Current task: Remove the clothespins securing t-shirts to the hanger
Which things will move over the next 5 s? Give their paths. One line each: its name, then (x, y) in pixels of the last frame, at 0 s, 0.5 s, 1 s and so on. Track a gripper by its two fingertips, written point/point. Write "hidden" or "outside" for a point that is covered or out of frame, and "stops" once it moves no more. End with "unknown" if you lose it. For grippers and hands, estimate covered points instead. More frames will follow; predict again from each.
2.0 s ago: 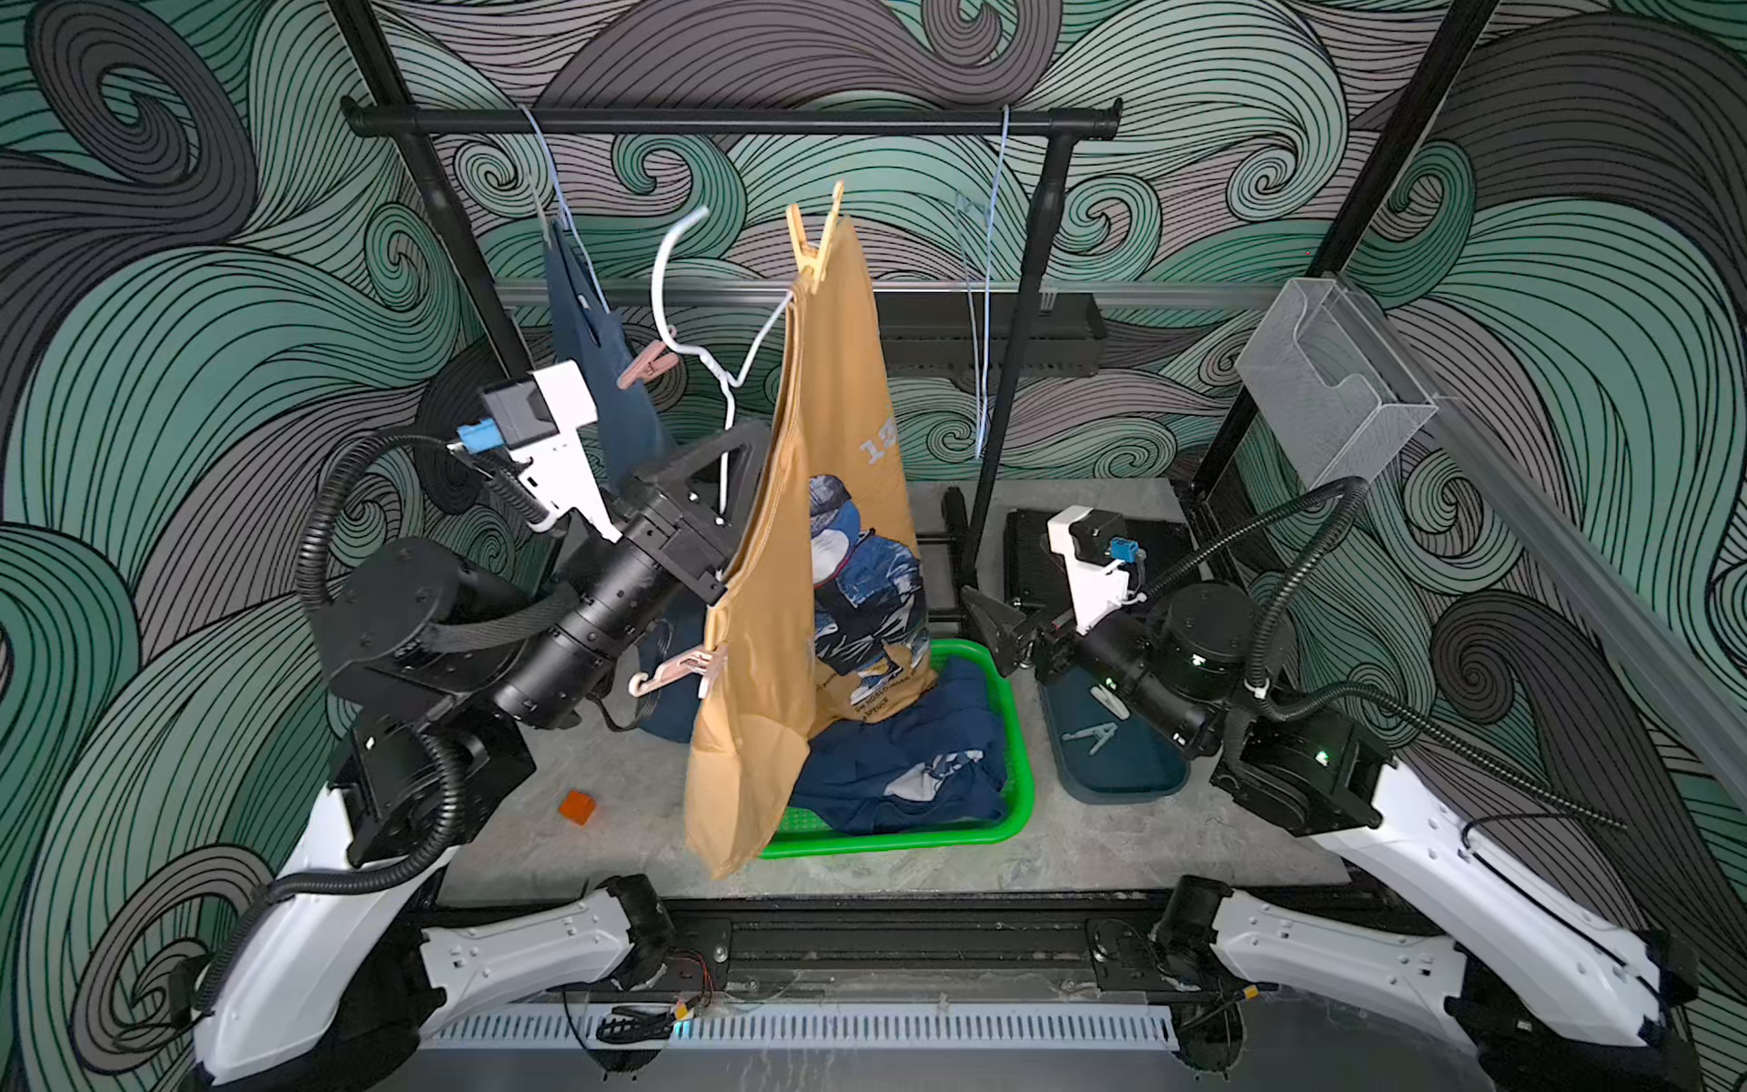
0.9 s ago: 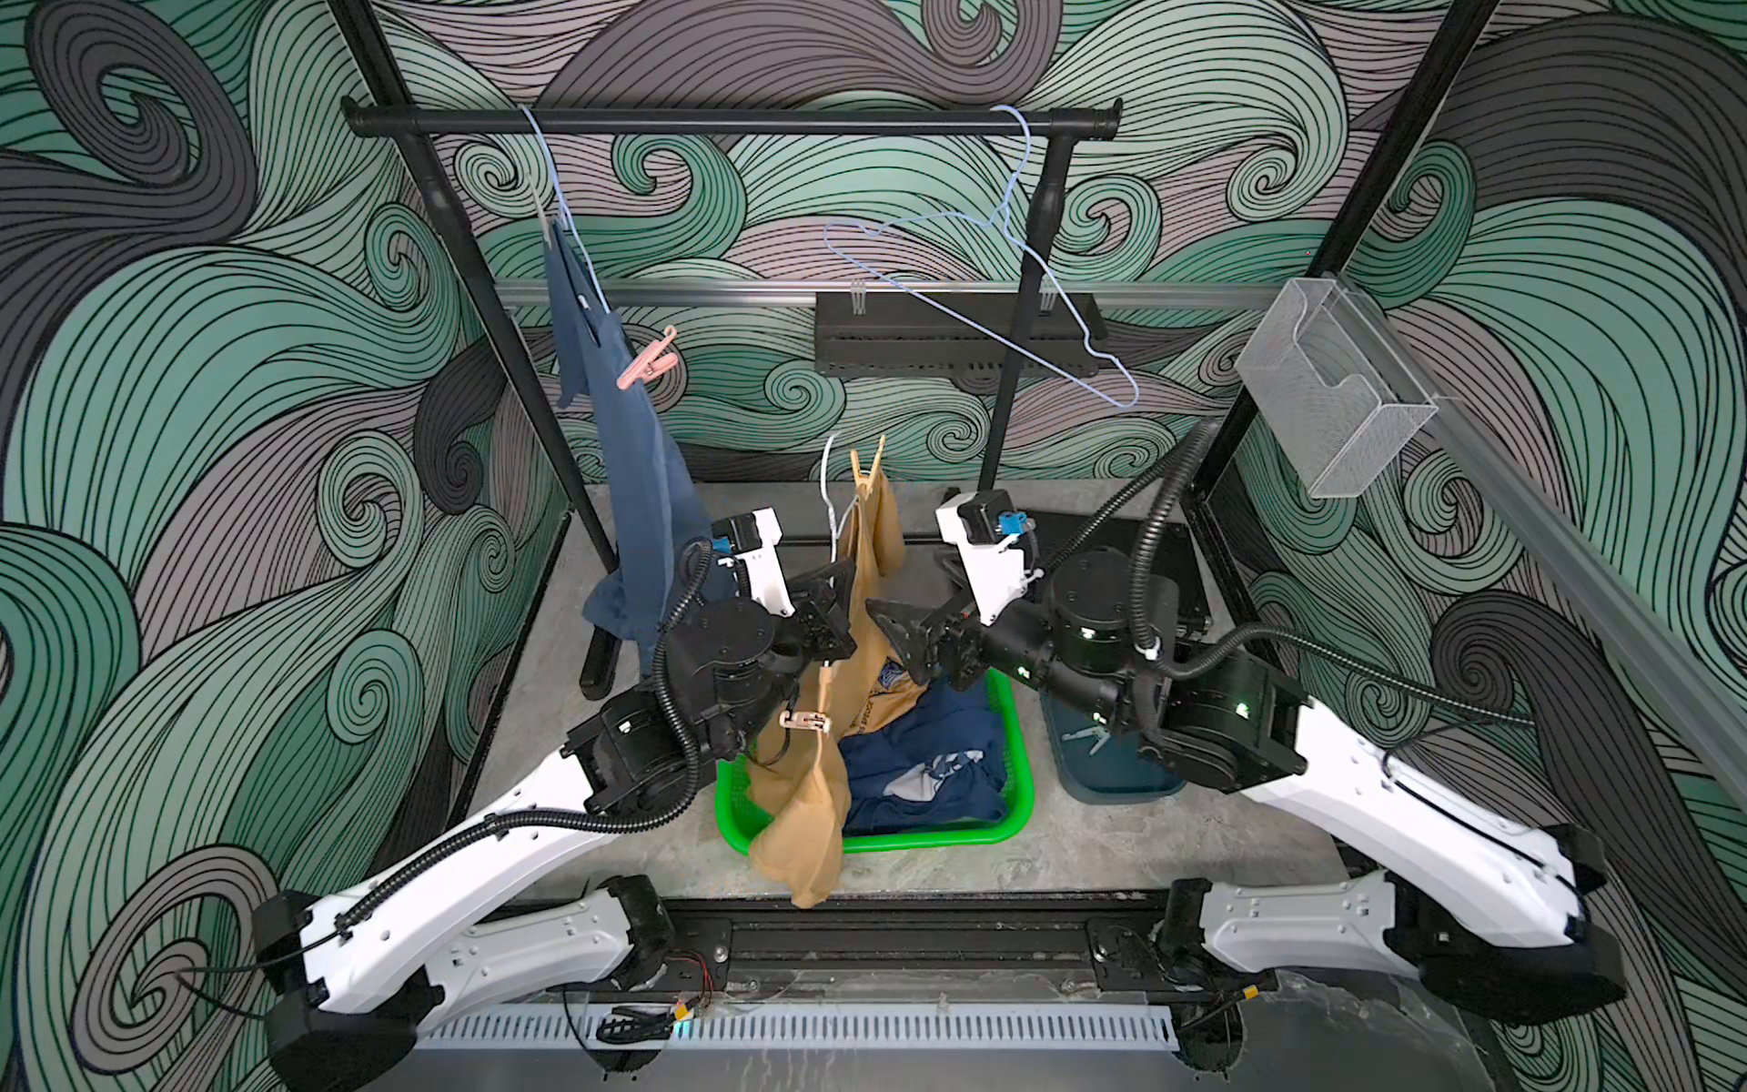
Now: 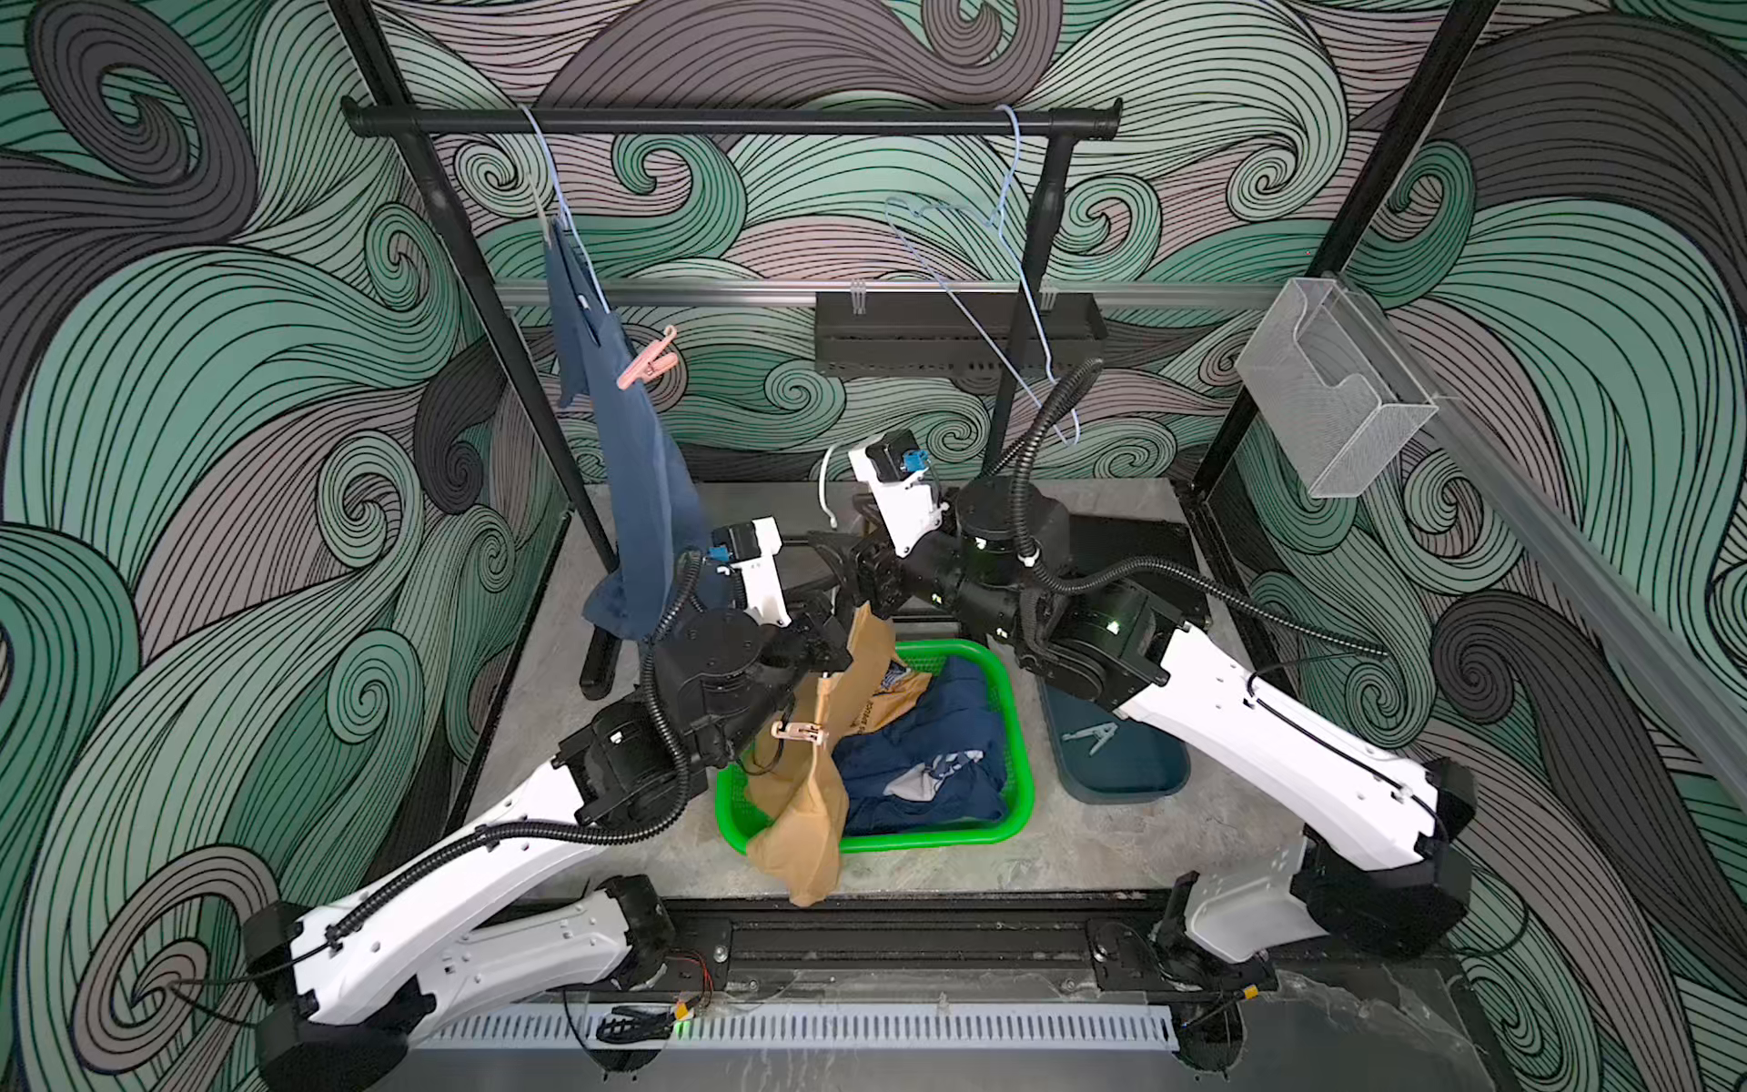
tan t-shirt: (819, 710) (816, 717) (849, 698) (900, 734) (908, 725) (909, 715) (904, 718) (902, 716) (912, 715) (897, 689) (889, 670)
white wire hanger: (835, 595) (843, 600) (892, 578) (926, 599) (930, 601) (928, 601) (914, 606) (911, 606) (920, 598) (905, 583) (897, 570)
orange clothespin: (871, 497) hidden (879, 478) (854, 506) (843, 505) (835, 502) (827, 530) hidden hidden hidden hidden
pale pink clothespin: (797, 732) (810, 737) (902, 701) (1011, 722) (1027, 710) (1029, 696) (1010, 696) (1001, 700) (1016, 677) (1032, 623) (1043, 580)
robot's left gripper: (851, 575)/(853, 574) (839, 576)/(860, 572) (812, 569)/(840, 563) (825, 543)/(856, 546) (821, 558)/(859, 599) (867, 528)/(876, 580) (887, 534)/(887, 575) (890, 534)/(890, 565) (894, 552)/(894, 555) (894, 547)/(894, 549) (878, 532)/(878, 534)
robot's right gripper: (812, 534)/(855, 501) (827, 529)/(831, 526) (885, 494)/(887, 491) (903, 527)/(904, 524) (904, 512)/(903, 509) (900, 538)/(900, 534) (883, 544)/(883, 540) (882, 543)/(881, 538) (874, 539)/(873, 535) (905, 571)/(905, 500) (990, 567)/(1028, 490)

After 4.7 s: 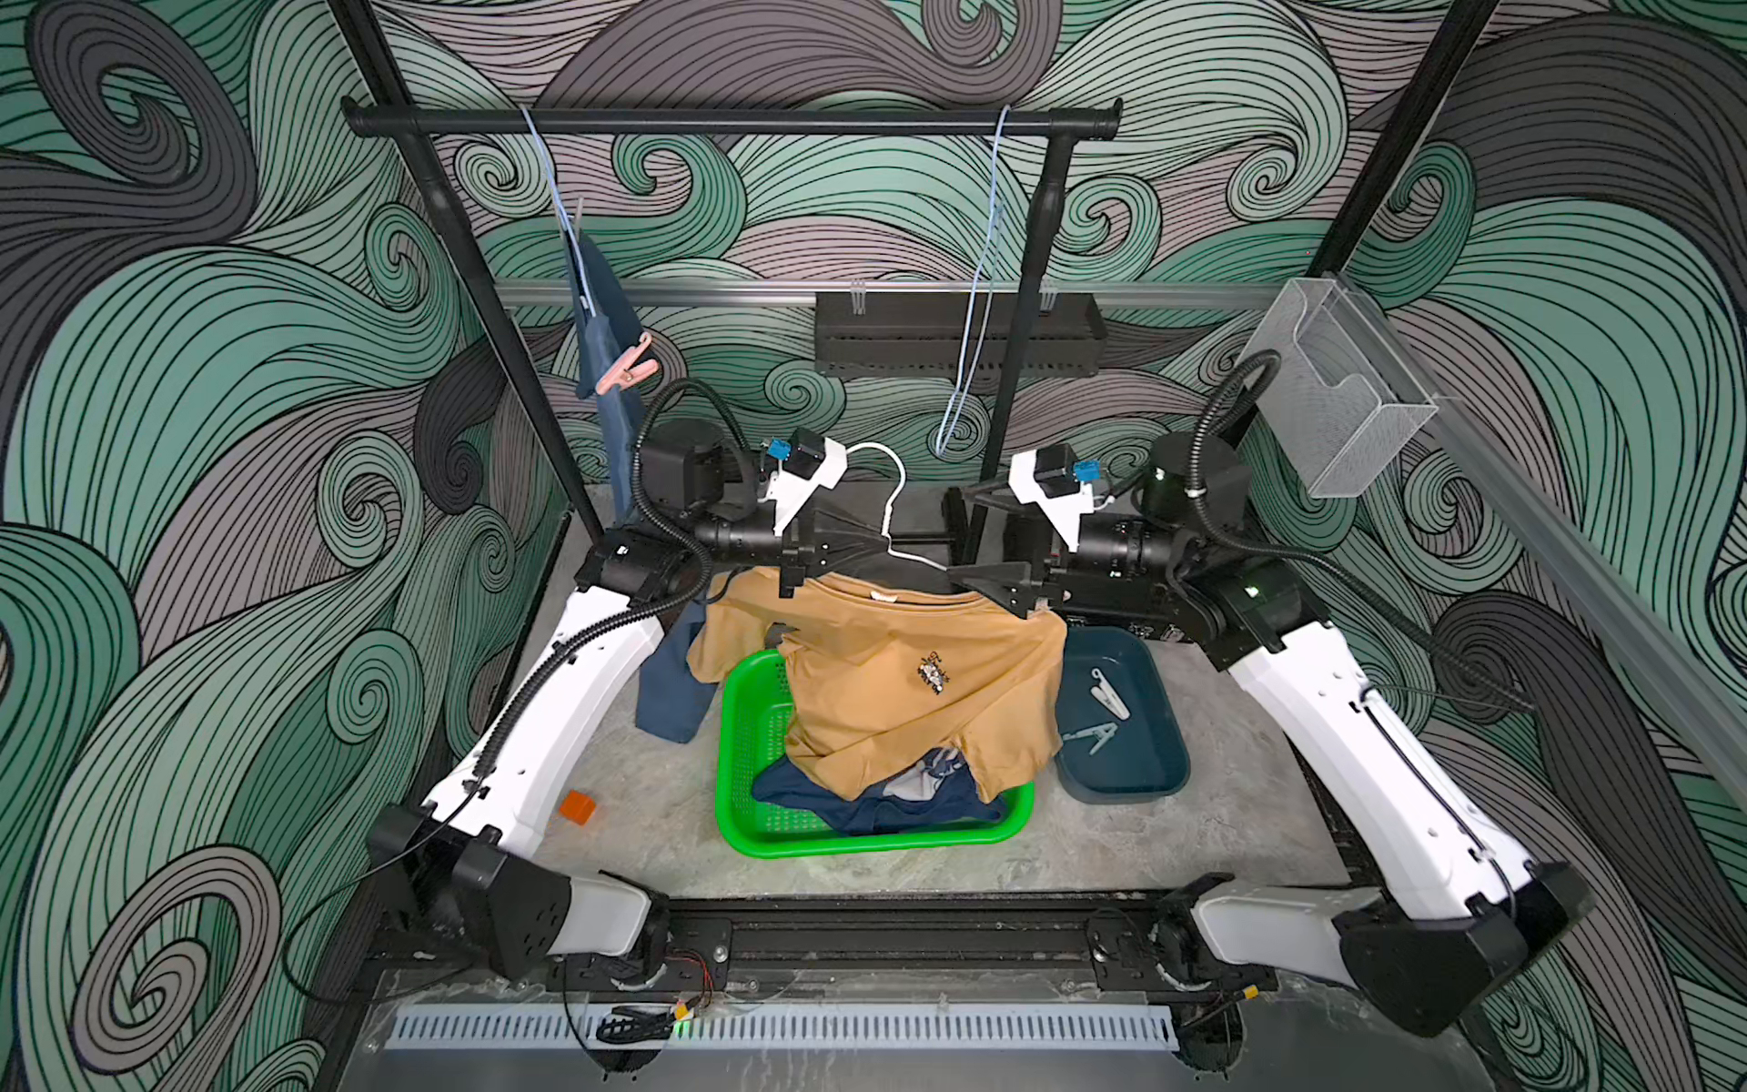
white wire hanger: (898, 576) (896, 564) (906, 605) (912, 634) (914, 639) stops
pale pink clothespin: (1040, 598) (1046, 565) (1052, 606) (1054, 642) (1059, 650) stops
robot's left gripper: (886, 541)/(887, 543) (875, 514)/(876, 516) (900, 584)/(900, 586) (904, 599)/(905, 601) (906, 602)/(907, 605) (872, 576)/(891, 628) (780, 585)/(812, 634) (730, 567)/(764, 615) (744, 605)/(765, 662) (755, 610)/(769, 668) (764, 615)/(774, 672)
robot's right gripper: (948, 572)/(962, 497) (1021, 558)/(1072, 481) (979, 598)/(998, 544) (899, 597)/(911, 572) (888, 582)/(889, 579) (887, 587)/(889, 584) (890, 586)/(892, 583) (893, 595)/(894, 592) stops

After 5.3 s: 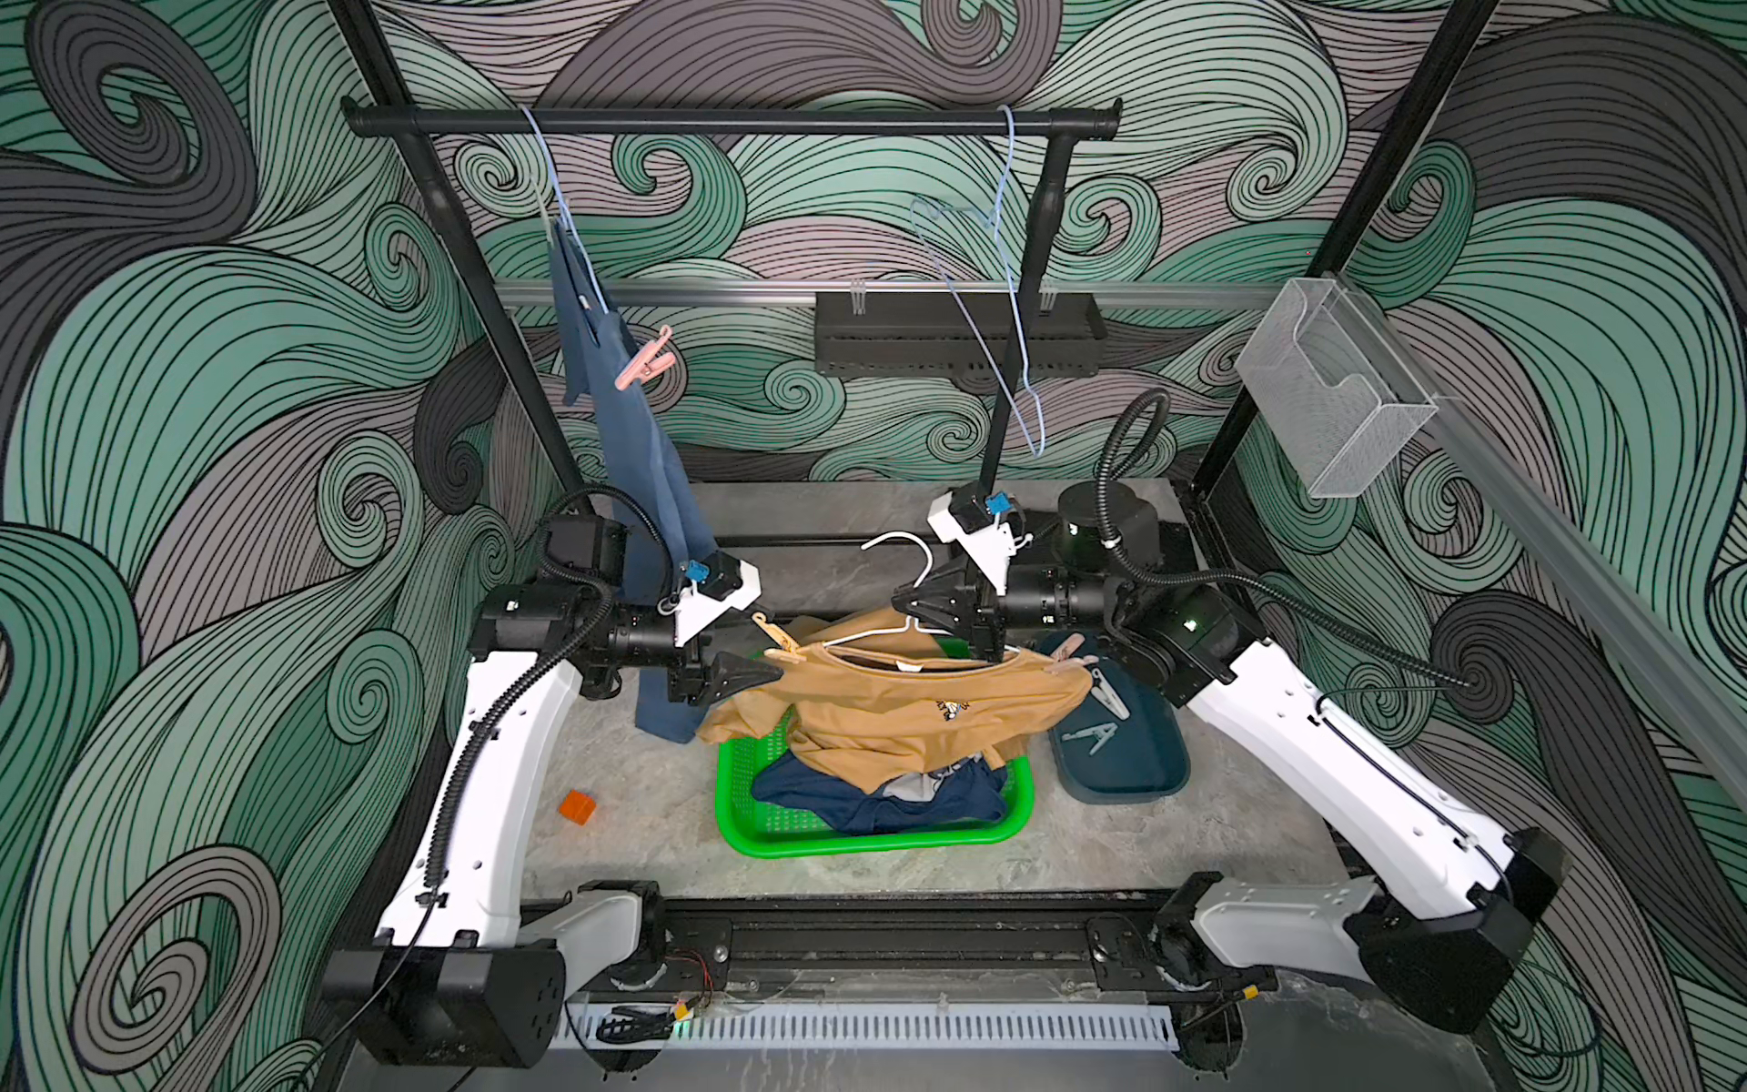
white wire hanger: (917, 650) (919, 650) (920, 652) (920, 656) (916, 668) (909, 685) (903, 699) stops
orange clothespin: (781, 644) (781, 644) (779, 642) (771, 636) (771, 633) (778, 633) (792, 631) (834, 620) (888, 604) (931, 569) (946, 528)
pale pink clothespin: (1067, 655) (1067, 655) (1069, 659) (1070, 664) (1057, 678) (1035, 699) (1018, 715) stops
robot's left gripper: (773, 619)/(780, 671) (779, 635)/(781, 658) (777, 636)/(779, 651) (770, 624)/(773, 636) (763, 616)/(767, 631) (769, 615)/(774, 633) (779, 620)/(783, 639) (810, 615)/(814, 635) (891, 604)/(894, 624) (929, 562)/(932, 580) (941, 513)/(948, 529)
robot's right gripper: (894, 601)/(895, 598) (894, 602)/(895, 599) (895, 605)/(896, 602) (896, 608)/(897, 605) (880, 621)/(881, 618) (849, 652)/(850, 650) (853, 659)/(873, 638) (919, 620)/(959, 596) (993, 571)/(1038, 573) (981, 570)/(1000, 588) (982, 520)/(982, 545)

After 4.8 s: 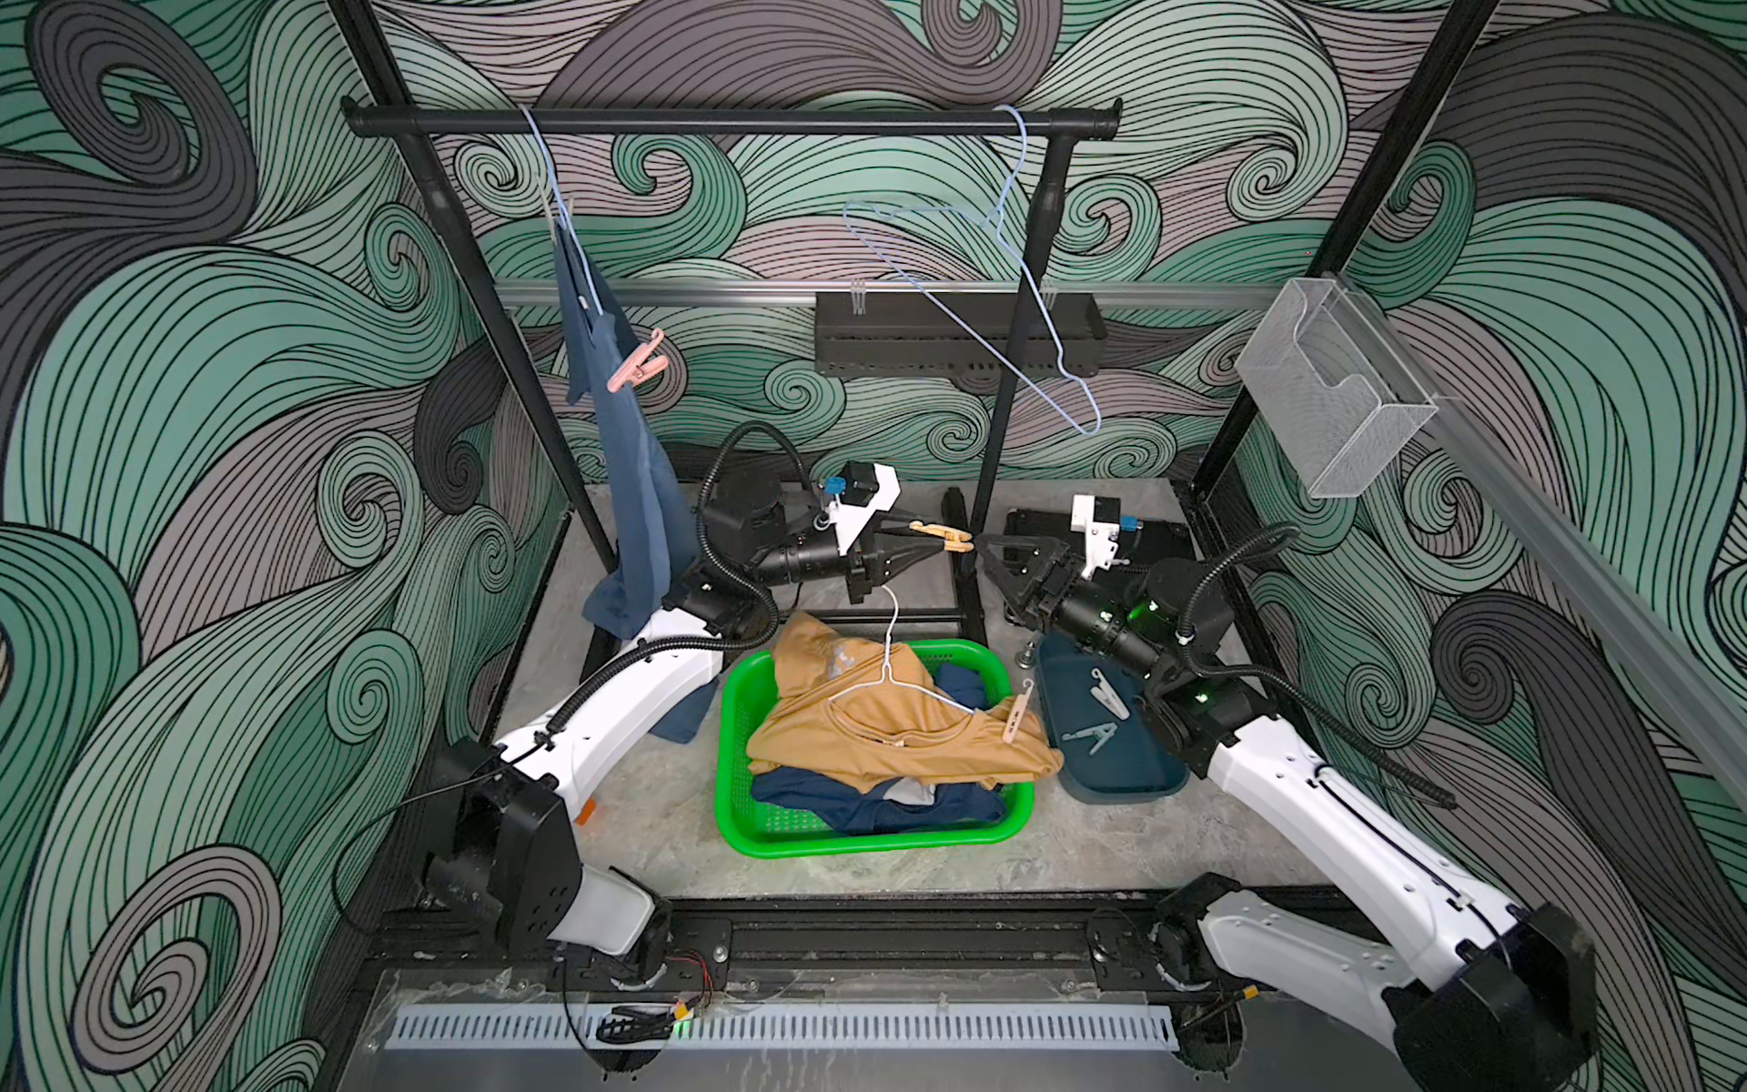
orange clothespin: (942, 538) (953, 513) (953, 502) (953, 505) (953, 508) (1014, 565) (1103, 647) (1117, 727) (1115, 745) (1108, 767) (1108, 767)
robot's left gripper: (936, 525)/(941, 543) (947, 503)/(955, 519) (949, 494)/(957, 509) (952, 498)/(960, 513) (947, 494)/(967, 530) (922, 489)/(958, 545) (905, 520)/(941, 578) (881, 560)/(916, 619) (851, 595)/(891, 649) (840, 632)/(879, 677) (867, 617)/(901, 636)
robot's right gripper: (978, 540)/(983, 562) (980, 502)/(974, 526) (980, 491)/(970, 511) (971, 493)/(964, 505) (973, 491)/(969, 497) (1005, 520)/(1002, 526) (1117, 637)/(1117, 644) (1131, 719)/(1132, 728) (1129, 723)/(1132, 747) (1144, 700)/(1149, 744) (1134, 632)/(1153, 674)

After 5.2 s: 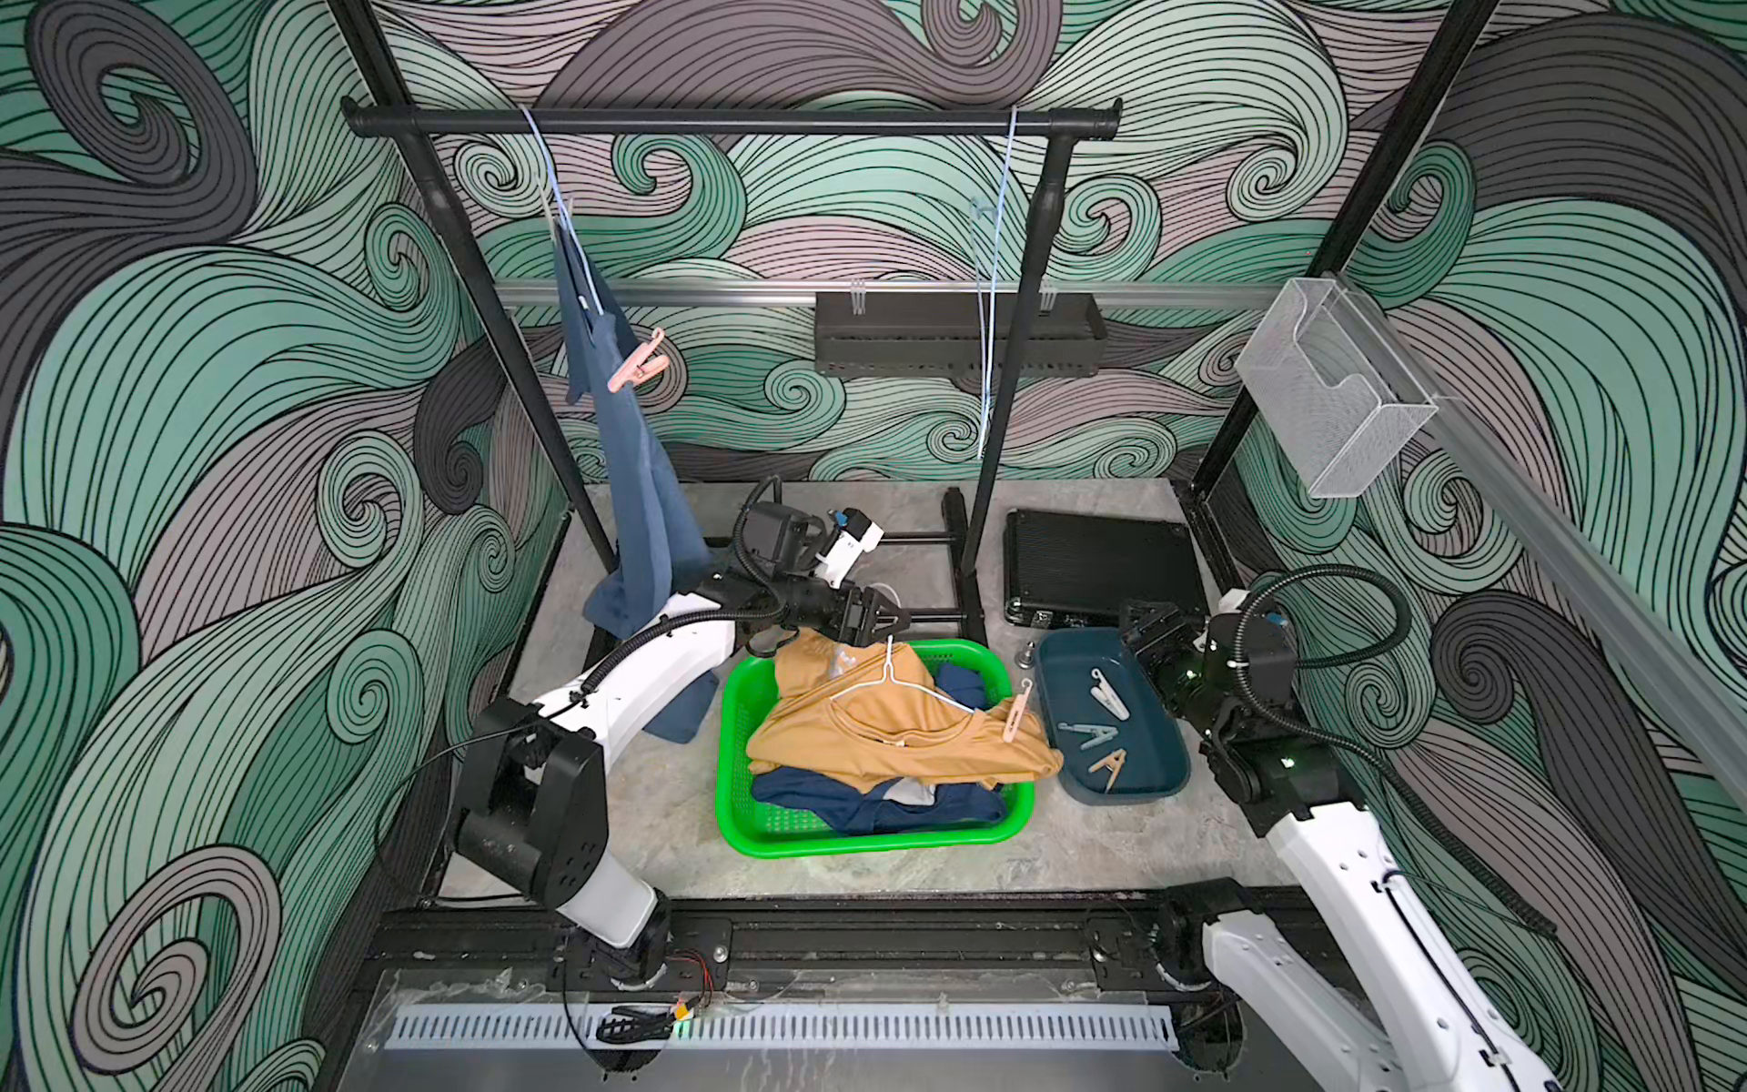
pale pink clothespin: (1018, 715) (1018, 715) (1018, 715) (1018, 718) (1016, 709) (1015, 698) (1013, 695) (1011, 692) (1021, 687) (1048, 678) (1075, 669)
robot's left gripper: (879, 610)/(907, 622) (884, 633)/(906, 646) (892, 640)/(911, 651) (898, 644)/(902, 647) (892, 632)/(893, 633) (882, 623)/(885, 625) stops
robot's right gripper: (1125, 604)/(1148, 640) (1107, 598)/(1130, 631) (1105, 596)/(1127, 629) (1098, 596)/(1124, 626) (1039, 622)/(1073, 623) (1023, 669)/(1047, 665) (1010, 672)/(1026, 672) (990, 676)/(1001, 673) (994, 672)/(1000, 670) (999, 667)/(1004, 666) (1026, 648)/(1032, 647)

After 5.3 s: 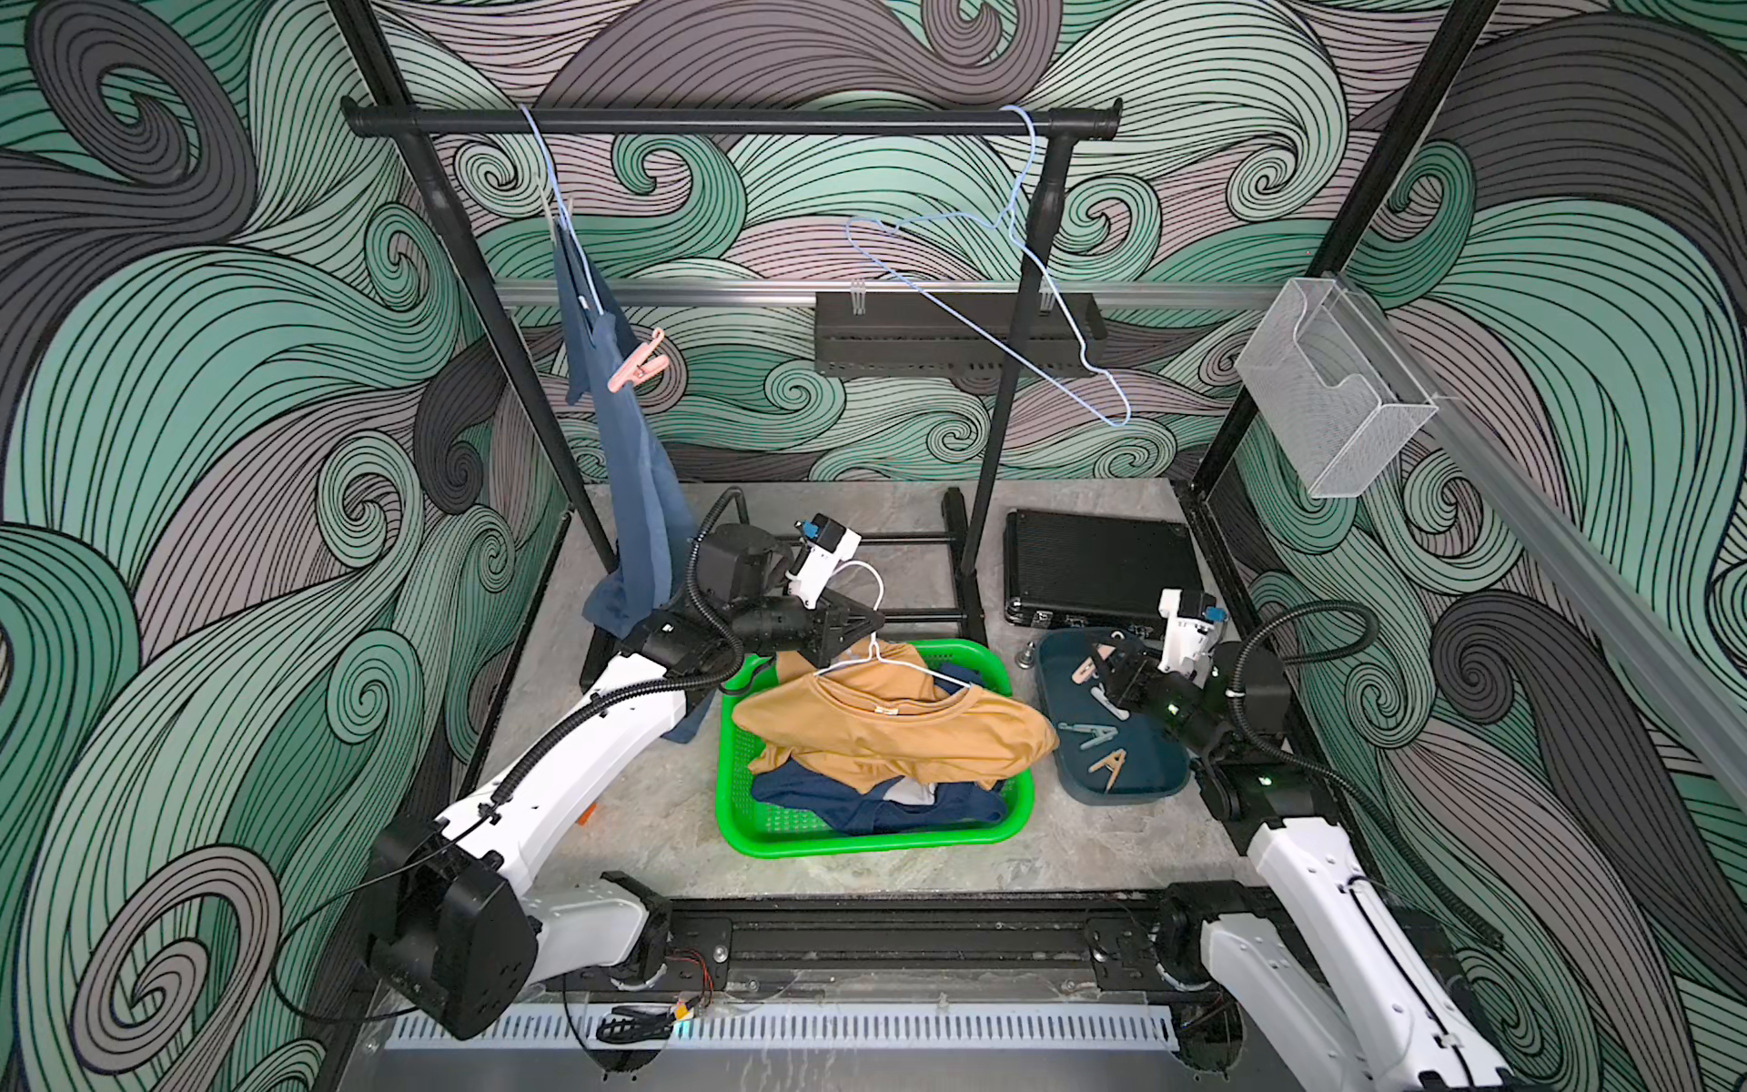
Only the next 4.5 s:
tan t-shirt: (887, 721) (887, 721) (887, 721) (886, 715) (882, 704) (878, 697) (876, 693) (878, 687) (881, 685) (861, 692)
white wire hanger: (882, 674) (882, 674) (882, 674) (875, 659) (858, 633) (847, 625) (843, 618) (839, 597) (841, 575) (846, 560)
pale pink clothespin: (1092, 663) (1092, 706) (1085, 727) (1075, 721) (1075, 721) hidden hidden hidden hidden hidden
robot's left gripper: (877, 618)/(879, 620) (877, 618)/(879, 619) (877, 617)/(879, 618) (876, 601)/(878, 602) (840, 567)/(842, 568) (832, 567)/(834, 568) (821, 556)/(824, 557) (791, 540)/(793, 541) (771, 532)/(773, 533) (779, 506)/(780, 507)
robot's right gripper: (1086, 639)/(1094, 641) (1094, 692)/(1108, 699) (1083, 694)/(1112, 710) (1089, 669)/(1128, 683) (1029, 682)/(1069, 664) (1005, 697)/(1030, 677) (1024, 680)/(1026, 680) (1058, 679)/(1059, 678) (1072, 685)/(1074, 684) (1010, 668)/(1012, 667)

